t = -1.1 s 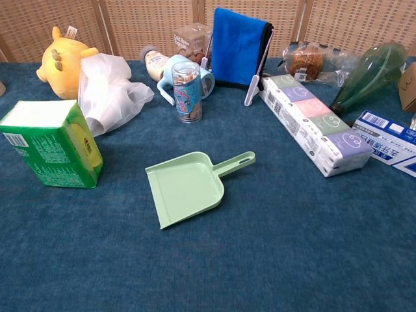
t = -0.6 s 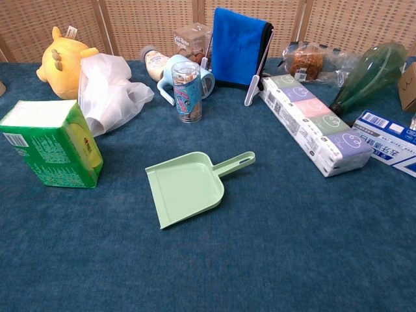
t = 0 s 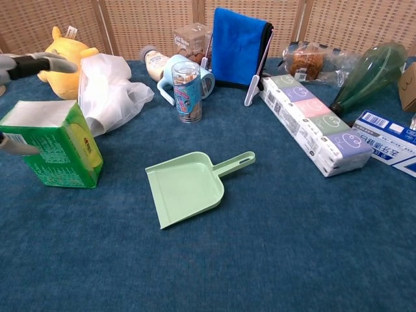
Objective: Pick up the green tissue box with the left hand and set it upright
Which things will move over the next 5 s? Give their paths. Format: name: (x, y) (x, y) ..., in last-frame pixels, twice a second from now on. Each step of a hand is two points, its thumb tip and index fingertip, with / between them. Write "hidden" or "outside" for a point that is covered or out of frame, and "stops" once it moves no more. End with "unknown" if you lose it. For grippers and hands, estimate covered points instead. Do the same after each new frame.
green tissue box: (55, 144) (53, 145) (57, 142) (63, 138) (51, 148) (23, 167) (24, 167) (25, 166) (33, 152) (52, 135) (59, 146)
left robot hand: (39, 151)/(77, 69) (59, 152)/(83, 107) (60, 144)/(69, 110) (52, 139)/(59, 103) (35, 153)/(39, 116) (2, 165)/(27, 107) (18, 174)/(46, 115) (42, 175)/(63, 130) (44, 154)/(57, 114) (51, 131)/(59, 89) (45, 142)/(53, 101)

